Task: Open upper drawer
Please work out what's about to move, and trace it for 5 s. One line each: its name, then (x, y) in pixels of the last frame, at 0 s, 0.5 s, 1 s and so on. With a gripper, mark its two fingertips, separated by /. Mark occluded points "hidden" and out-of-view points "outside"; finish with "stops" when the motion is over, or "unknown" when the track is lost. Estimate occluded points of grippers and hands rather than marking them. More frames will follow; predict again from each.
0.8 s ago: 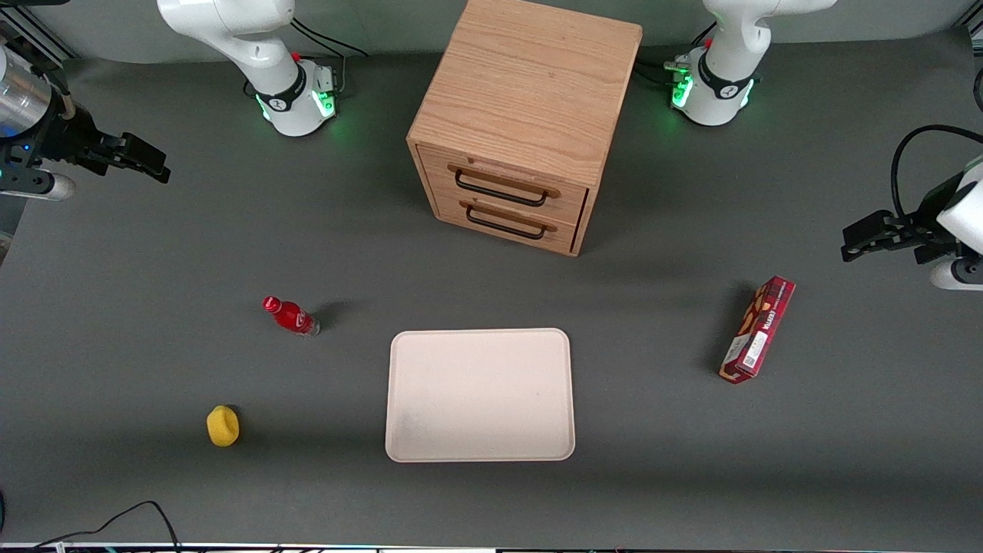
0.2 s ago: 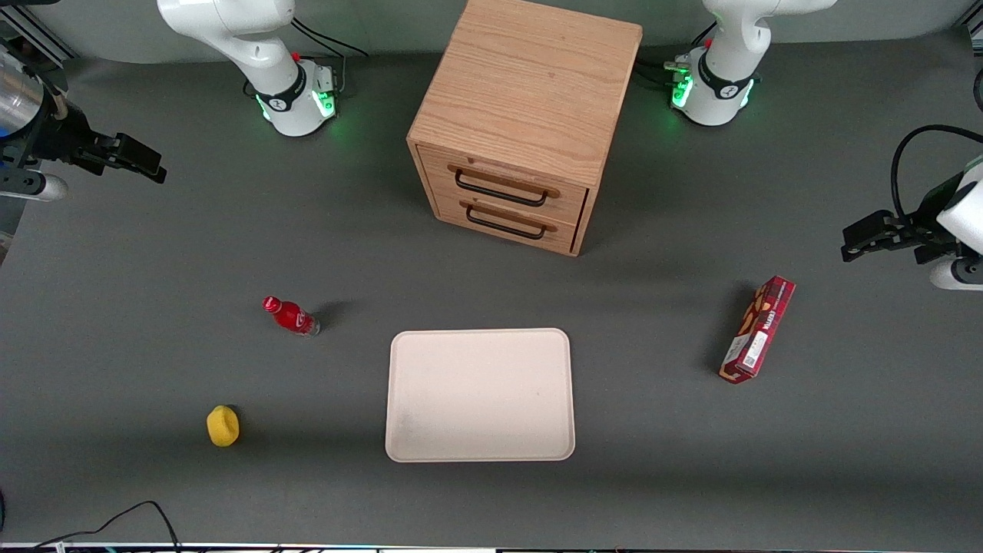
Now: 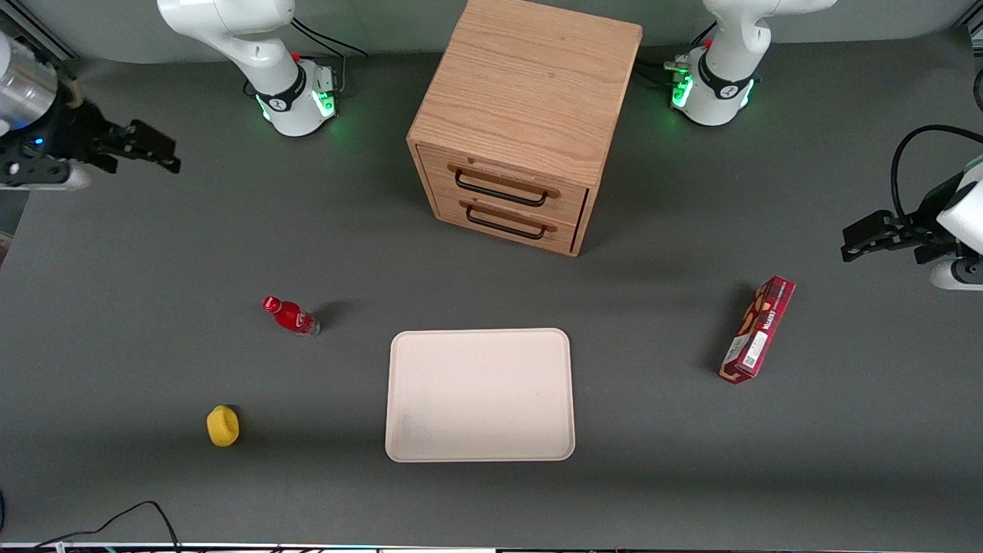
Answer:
wooden upper drawer with black handle: (518, 134) (518, 134) (518, 134) (518, 134) (518, 134) (518, 134) (516, 137) (508, 164) (499, 190) (491, 215) (485, 233)
gripper: (121, 168)/(179, 168) (265, 172)/(311, 134) (394, 197)/(422, 150) (453, 234)/(477, 191) (481, 232)/(505, 191) (485, 228)/(508, 187) (483, 236)/(506, 196) (465, 272)/(491, 234) (457, 296)/(484, 259) (445, 319)/(475, 283) (428, 339)/(459, 304)

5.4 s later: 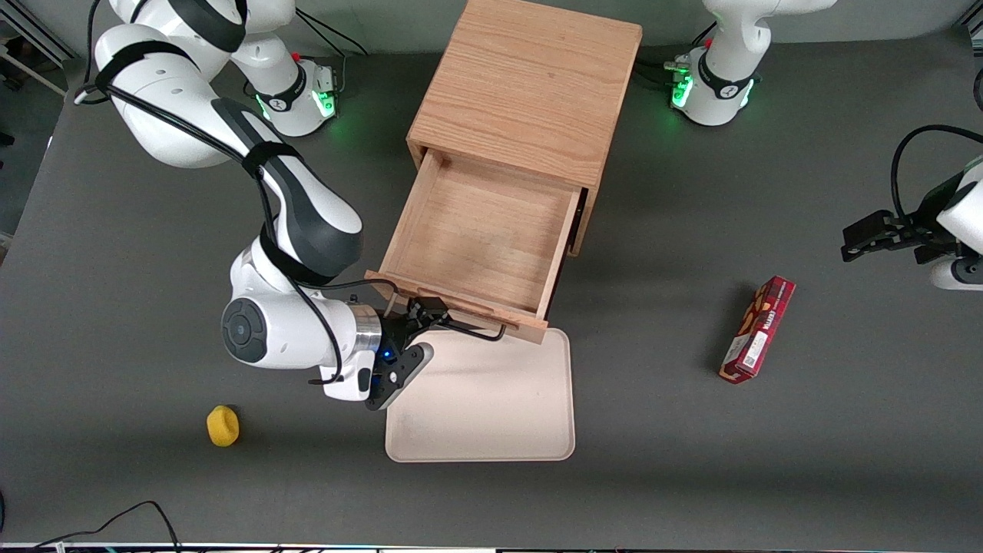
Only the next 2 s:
gripper: (418, 354)/(449, 320) (401, 362)/(434, 323) (332, 264)/(378, 218) (174, 150)/(244, 125) (91, 124)/(155, 118)

